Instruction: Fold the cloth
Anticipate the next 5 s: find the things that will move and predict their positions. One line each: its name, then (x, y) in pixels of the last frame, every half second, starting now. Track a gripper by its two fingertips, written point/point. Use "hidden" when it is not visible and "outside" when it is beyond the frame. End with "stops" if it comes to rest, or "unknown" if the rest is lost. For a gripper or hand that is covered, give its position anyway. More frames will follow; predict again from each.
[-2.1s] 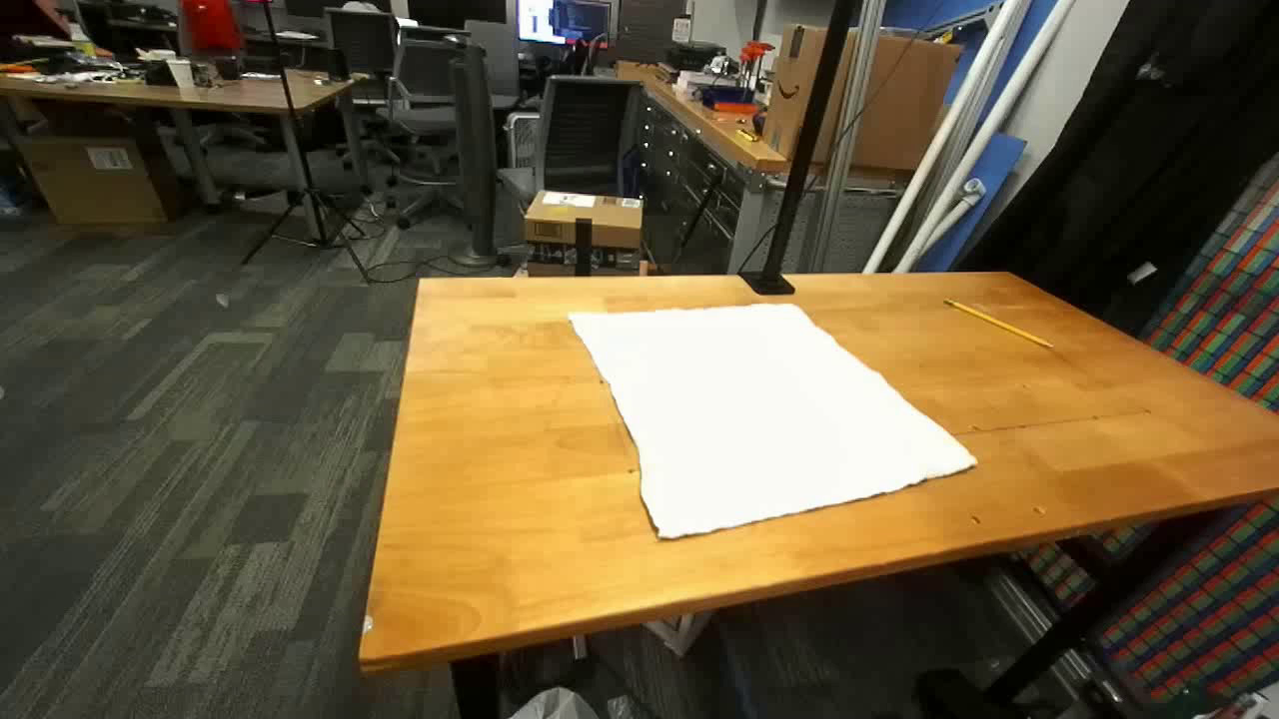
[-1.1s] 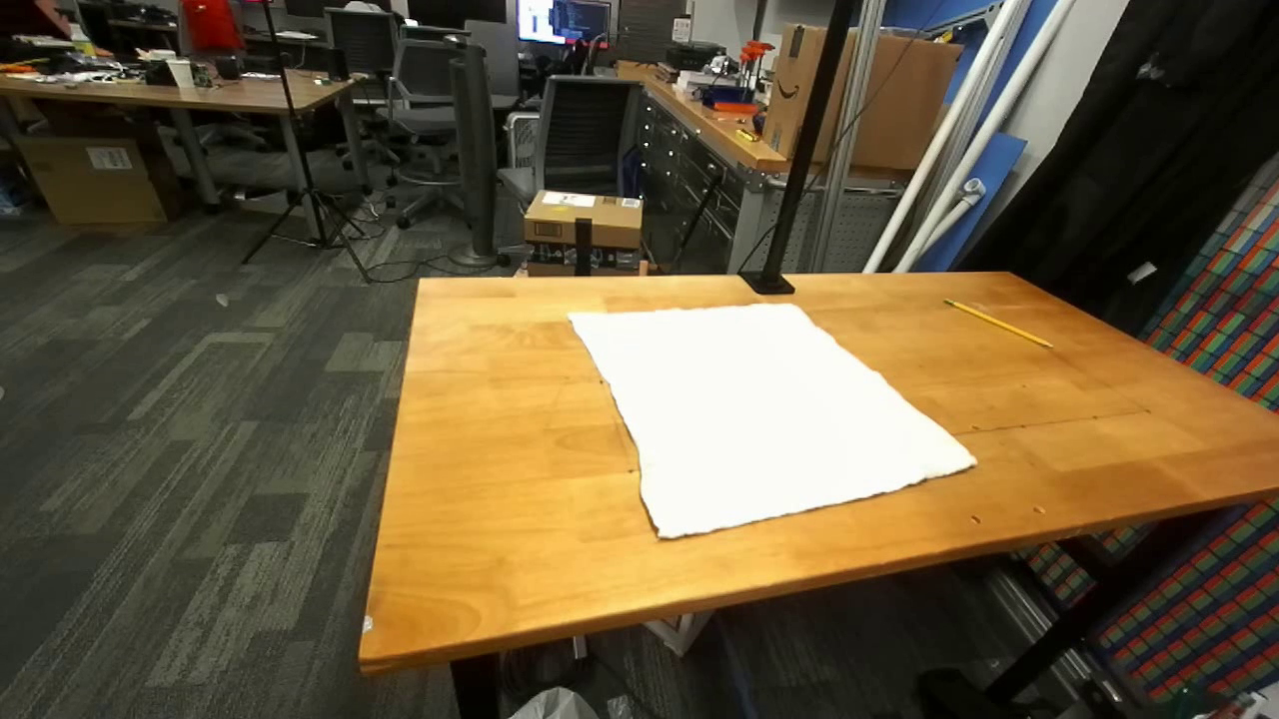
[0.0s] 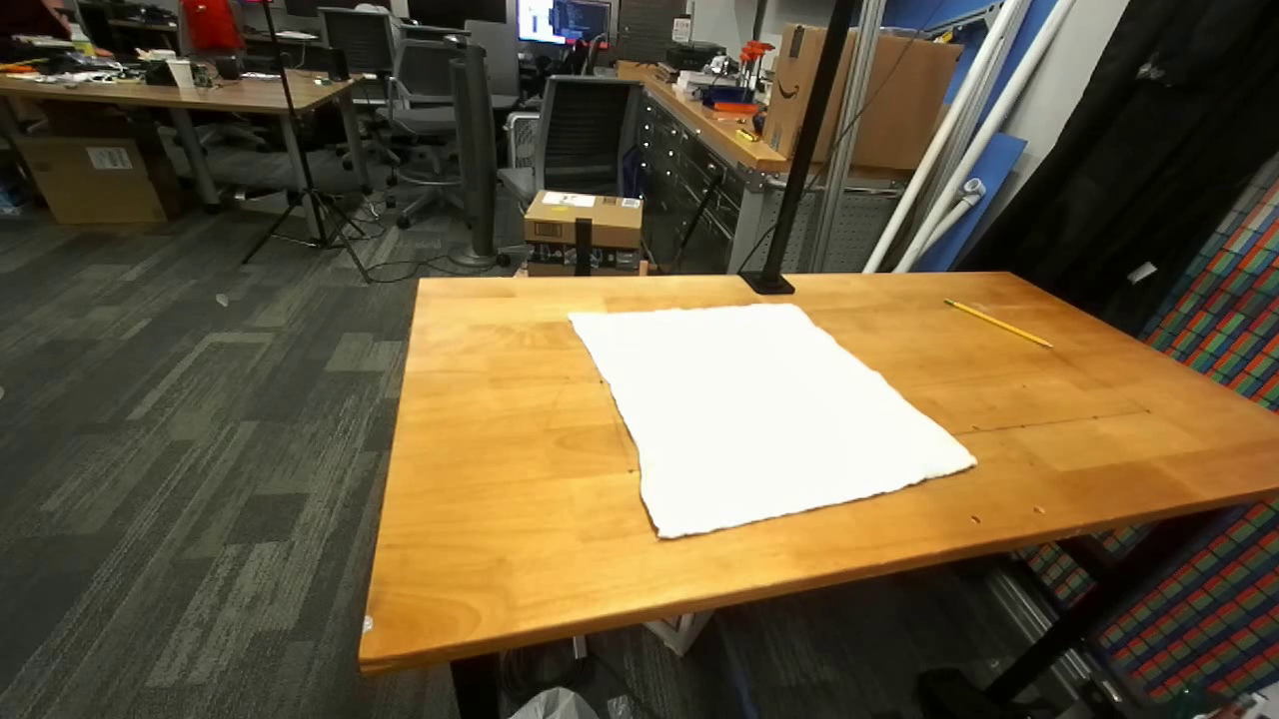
gripper: outside outside outside outside outside (1256, 263)/(1182, 289) (1081, 274)/(1030, 293) (1033, 316)/(990, 333) (1052, 345)/(1009, 369) (1042, 381)/(996, 406) (1011, 422)/(963, 446)

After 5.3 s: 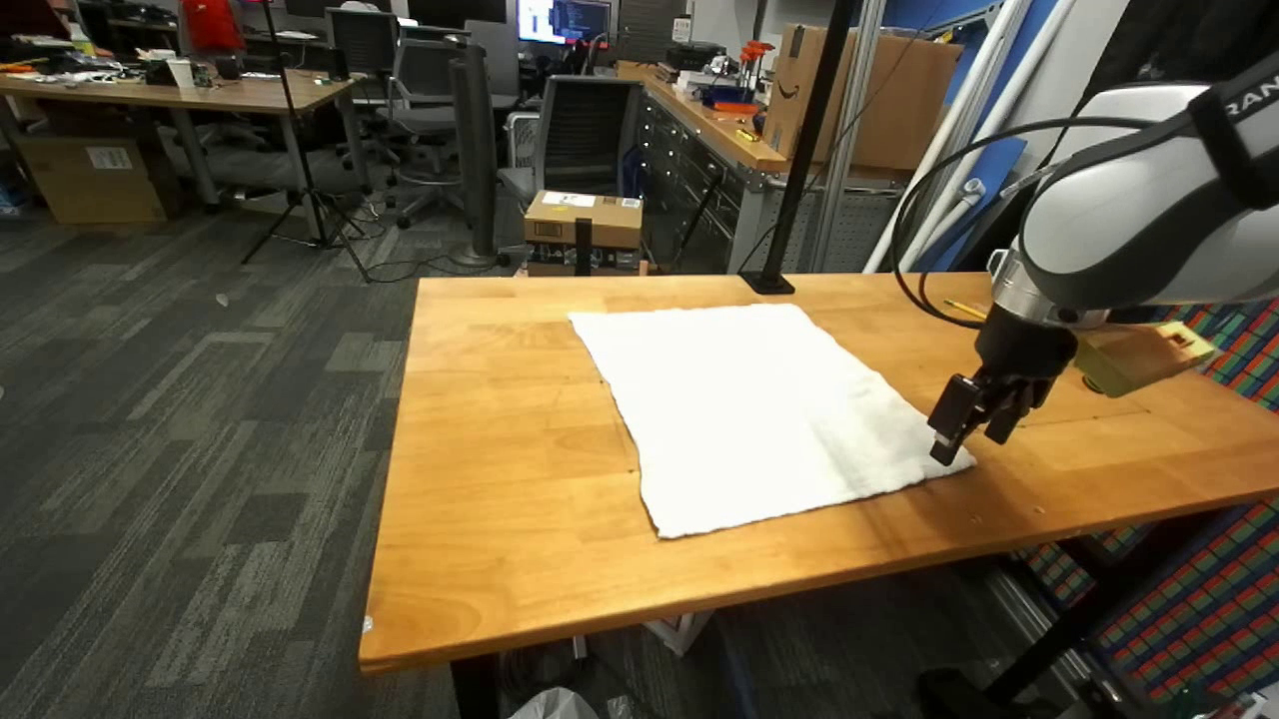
white cloth: (755, 413) (756, 413) (757, 413) (757, 413) (748, 409) (730, 403) (710, 398) (698, 392) (692, 386) (682, 380) (669, 375)
gripper: (992, 440)/(943, 462) (973, 465)/(924, 484) (960, 470)/(925, 484) (941, 478)/(934, 481) (945, 450)/(939, 454) (891, 348)/(886, 354) (774, 318)/(770, 323) (695, 299)/(691, 305) (690, 299)/(685, 304) (653, 300)/(648, 304) (639, 281)/(634, 286)

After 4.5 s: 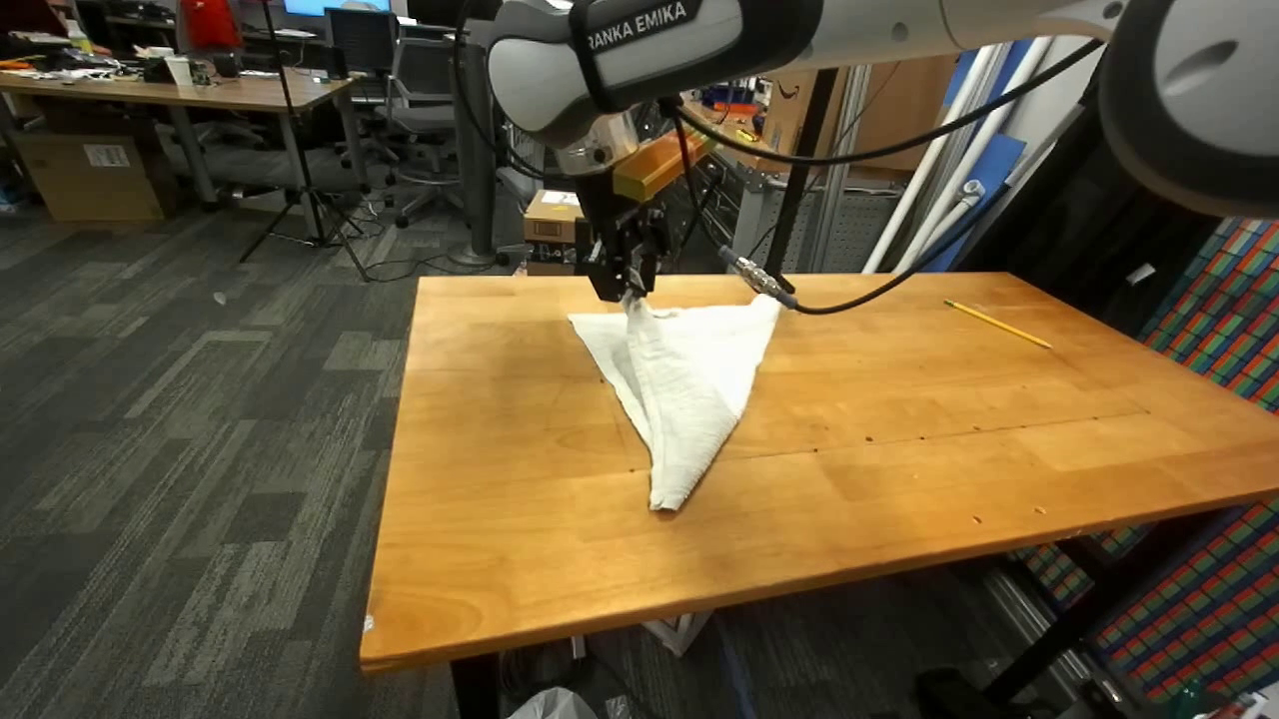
gripper: (650, 298)/(645, 303) (640, 282)/(634, 287) (663, 292)/(639, 312) (718, 271)/(674, 302) (803, 283)/(757, 303) (859, 300)/(807, 312) (858, 292)/(800, 305) (815, 291)/(758, 306) (800, 279)/(746, 292) (810, 255)/(757, 270) (792, 290)/(741, 305)

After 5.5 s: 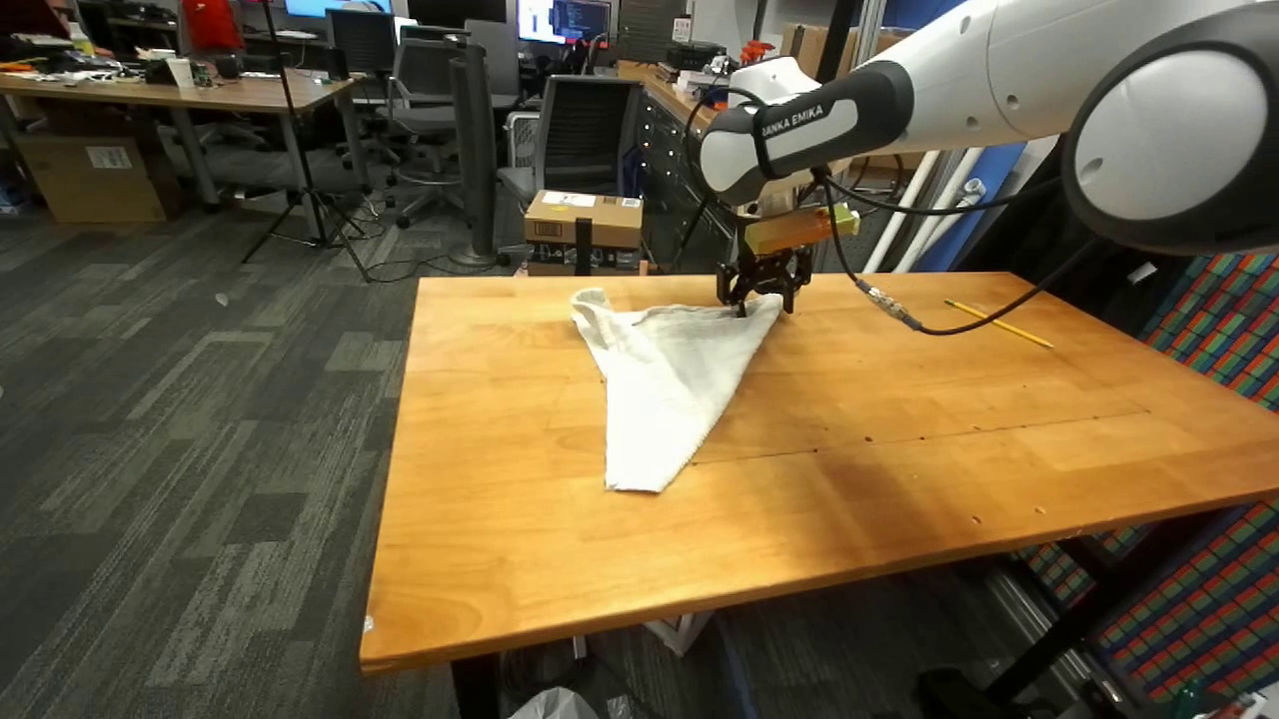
white cloth: (669, 373) (677, 373) (677, 372) (677, 366) (686, 376) (697, 394) (687, 403) (671, 409) (651, 422) (633, 434) (628, 435)
gripper: (790, 312)/(746, 324) (777, 323)/(764, 327) (770, 302)/(769, 303) (761, 272)/(760, 273) (775, 298)/(774, 299) (788, 322)/(786, 324) (751, 316)/(750, 318) (695, 338)/(694, 340) (634, 362)/(633, 365) (611, 396)/(603, 404) (631, 377)/(581, 422)

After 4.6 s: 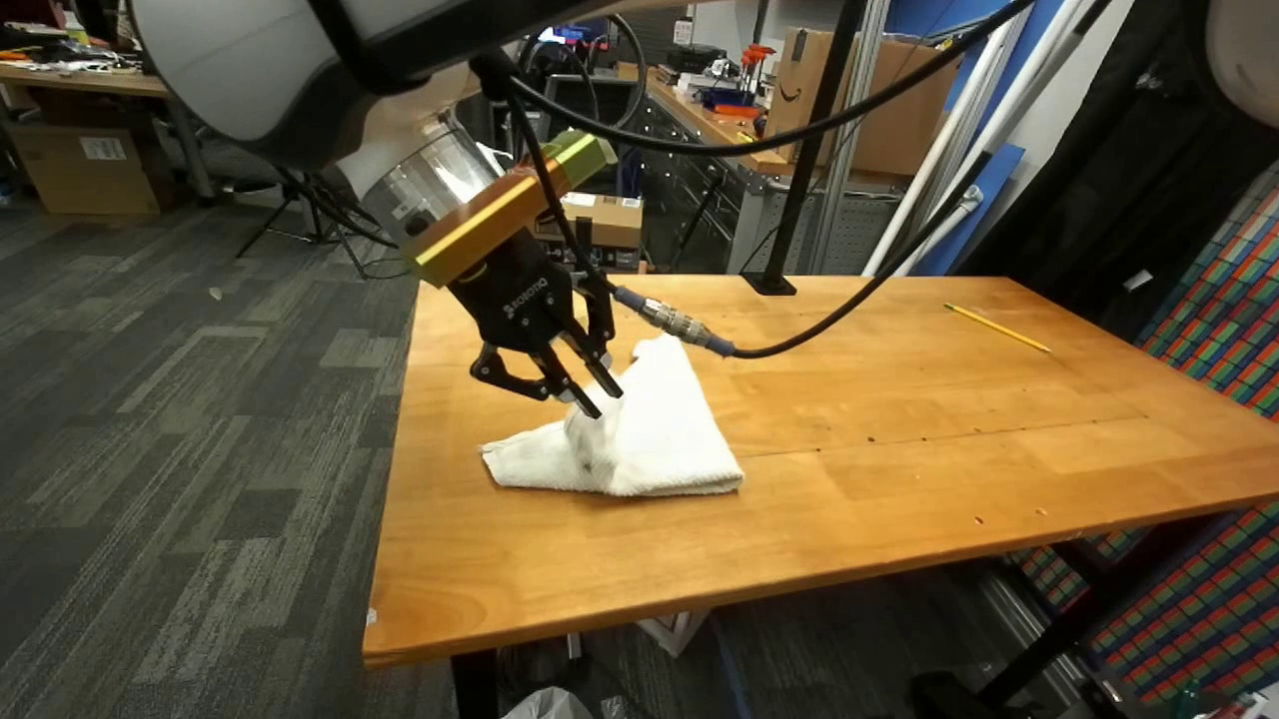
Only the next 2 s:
gripper: (616, 393)/(600, 410) (632, 370)/(573, 421) (635, 306)/(559, 358) (670, 226)/(598, 257) (743, 212)/(678, 244)

